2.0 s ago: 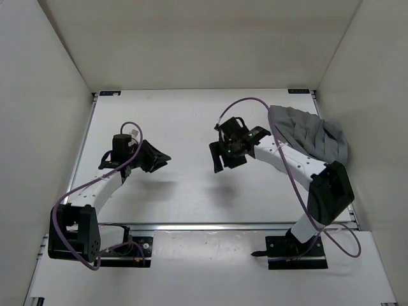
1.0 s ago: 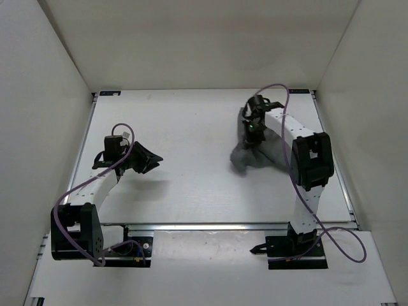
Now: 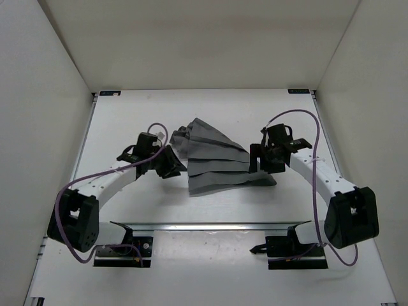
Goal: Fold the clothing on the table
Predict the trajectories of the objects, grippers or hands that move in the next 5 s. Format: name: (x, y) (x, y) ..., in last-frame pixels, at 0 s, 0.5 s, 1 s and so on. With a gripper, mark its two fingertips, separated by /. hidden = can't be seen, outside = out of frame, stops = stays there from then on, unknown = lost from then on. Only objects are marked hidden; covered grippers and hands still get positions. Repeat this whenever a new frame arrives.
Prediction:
grey pleated skirt: (215, 159) (215, 159) (212, 155) (216, 160) (220, 165) (221, 161) (224, 155) (224, 154) (222, 145) (216, 114) (212, 108)
robot's left gripper: (180, 173)/(187, 169) (179, 181)/(186, 176) (148, 160)/(154, 154) (173, 182)/(181, 179) (182, 204)/(194, 200) (198, 178)/(198, 178) (206, 160)/(214, 157) (189, 171)/(200, 166) (197, 142)/(197, 142) (163, 91)/(163, 91) (159, 84)/(159, 84)
robot's right gripper: (251, 171)/(267, 172) (258, 183)/(266, 181) (216, 138)/(216, 138) (248, 199)/(248, 199) (246, 196)/(246, 196) (246, 195)/(246, 195) (245, 193)/(245, 193) (244, 197)/(244, 197) (237, 161)/(237, 161) (260, 128)/(260, 128) (244, 104)/(244, 104)

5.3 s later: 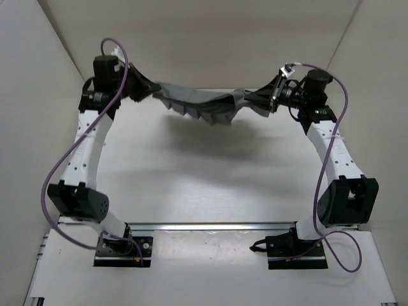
grey pleated skirt: (208, 105) (215, 138) (215, 139) (215, 144) (215, 158) (216, 159) (217, 153) (218, 151) (226, 150) stops
robot's left gripper: (159, 87)/(159, 87) (163, 199)/(177, 189) (164, 188)/(180, 180) (178, 172)/(185, 169) (175, 176)/(175, 176) (167, 206)/(167, 206) (165, 144)/(173, 136) (160, 167)/(172, 158) (170, 165)/(185, 155) (171, 169)/(186, 159) (175, 167)/(184, 160)
robot's right gripper: (245, 98)/(245, 98) (256, 173)/(263, 181) (252, 177)/(262, 183) (251, 172)/(255, 174) (254, 175)/(254, 175) (254, 209)/(254, 209) (259, 138)/(266, 142) (261, 169)/(268, 175) (272, 169)/(272, 169) (265, 175)/(265, 175) (264, 174)/(264, 174)

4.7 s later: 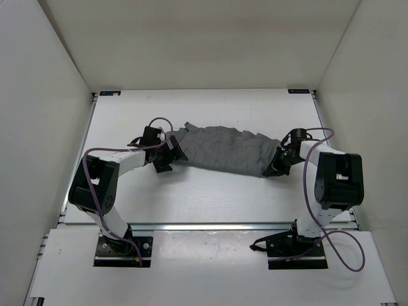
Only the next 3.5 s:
grey pleated skirt: (225, 150) (224, 150) (226, 150) (234, 155) (225, 159) (212, 163) (208, 167) (207, 167)
robot's left gripper: (172, 168)/(188, 159) (174, 166)/(184, 158) (167, 164)/(178, 154) (181, 161)/(181, 161) (191, 179)/(192, 178) (192, 178)/(193, 178) (181, 183)/(184, 180) (160, 178)/(172, 165)
robot's right gripper: (264, 175)/(264, 175) (263, 174)/(263, 174) (266, 173)/(266, 173) (273, 174)/(273, 174) (246, 148)/(246, 148) (195, 181)/(195, 181) (191, 180)/(191, 180) (187, 176)/(191, 175)

